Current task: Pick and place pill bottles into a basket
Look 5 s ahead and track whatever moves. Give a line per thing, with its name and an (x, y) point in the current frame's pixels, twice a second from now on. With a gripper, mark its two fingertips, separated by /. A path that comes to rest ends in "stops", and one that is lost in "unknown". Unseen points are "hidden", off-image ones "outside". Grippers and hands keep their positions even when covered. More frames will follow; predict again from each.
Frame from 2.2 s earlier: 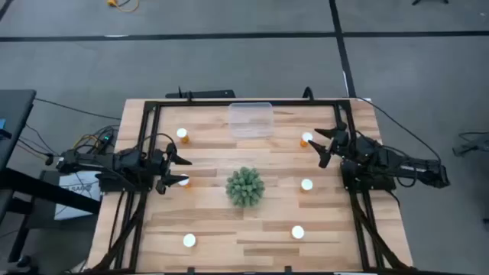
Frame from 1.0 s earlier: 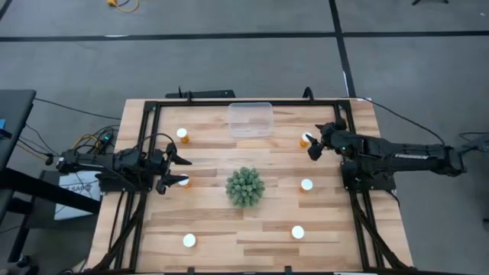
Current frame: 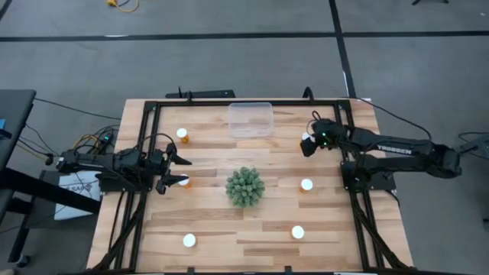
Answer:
robot's right gripper: (302, 141)/(310, 136) (297, 142)/(304, 135) (290, 127)/(295, 117) (291, 123)/(293, 120) (292, 130)/(298, 120) (299, 131)/(310, 120) (304, 132)/(316, 123) (304, 137)/(315, 127) (302, 140)/(312, 129) stops

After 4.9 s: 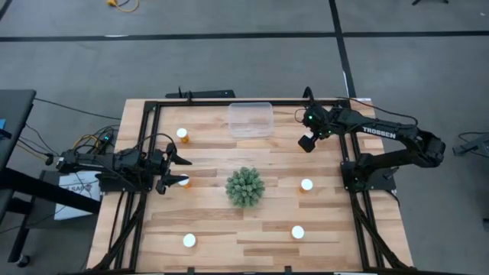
orange pill bottle with white cap: (306, 140) (306, 140) (306, 140) hidden hidden hidden (274, 110) (268, 110) (266, 116) stops
robot's right gripper: (302, 141)/(313, 130) (302, 141)/(312, 130) (299, 147)/(308, 135) (300, 144)/(306, 137) (300, 143)/(305, 137) (288, 128)/(293, 122) (273, 109)/(278, 103) (262, 117)/(266, 110) (261, 121)/(265, 113) stops

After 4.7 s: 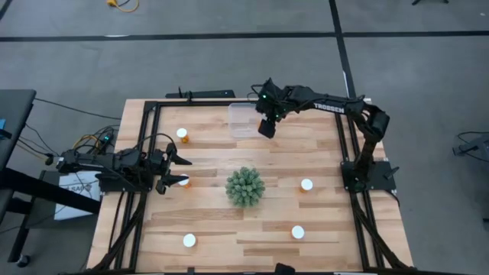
robot's right gripper: (262, 125)/(265, 118) (264, 121)/(267, 114) (265, 119)/(270, 112) (267, 125)/(271, 118) (268, 128)/(271, 121) (265, 130)/(268, 122) (266, 129)/(270, 120) (266, 129)/(270, 120) (268, 119)/(271, 107) (289, 138)/(291, 126) (309, 174)/(306, 160)

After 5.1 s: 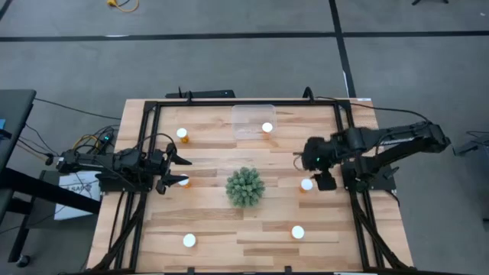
orange pill bottle with white cap: (306, 186) (306, 186) (306, 186) (306, 186) (306, 186) (299, 180) (284, 159) (267, 129) (264, 113) (265, 106) (267, 107)
robot's right gripper: (311, 178)/(307, 165) (308, 184)/(306, 171) (309, 191)/(307, 178) (308, 192)/(305, 179) (306, 191)/(304, 182) (304, 188)/(302, 179) (284, 170)/(284, 161) (267, 125)/(269, 115) (262, 113)/(264, 104) (264, 110)/(267, 102) (266, 112)/(269, 105)

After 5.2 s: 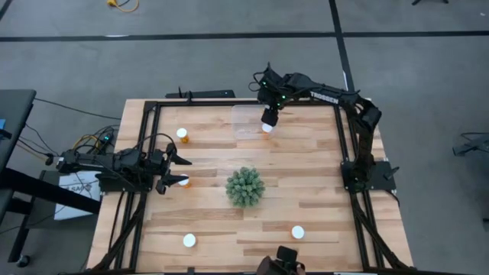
orange pill bottle with white cap: (267, 109) (267, 112) (267, 112) (265, 114) (259, 118) stops
robot's right gripper: (267, 115)/(269, 107) (267, 117)/(269, 110) (266, 119)/(269, 111) (265, 117)/(269, 109) (265, 118)/(269, 108) (264, 119)/(267, 109) (257, 120)/(259, 109) (270, 142)/(270, 128) (285, 177)/(280, 163) (301, 204)/(295, 188) (305, 222)/(301, 207)

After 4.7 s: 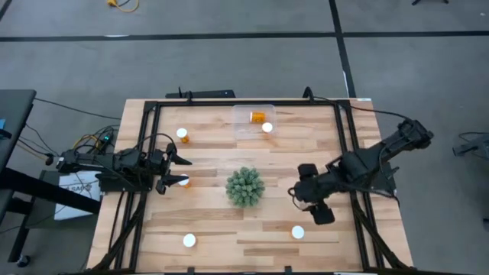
orange pill bottle with white cap: (297, 232) (297, 232) (297, 232) hidden hidden hidden hidden hidden (278, 188) (263, 144) (254, 128)
robot's right gripper: (304, 210)/(299, 195) (309, 231)/(305, 215) (306, 238)/(300, 223) (301, 240)/(295, 225) (300, 241)/(293, 226) (300, 238)/(295, 224) (295, 231)/(291, 220) (287, 217)/(284, 207) (282, 194)/(281, 183) (264, 145)/(266, 135) (254, 130)/(257, 121)

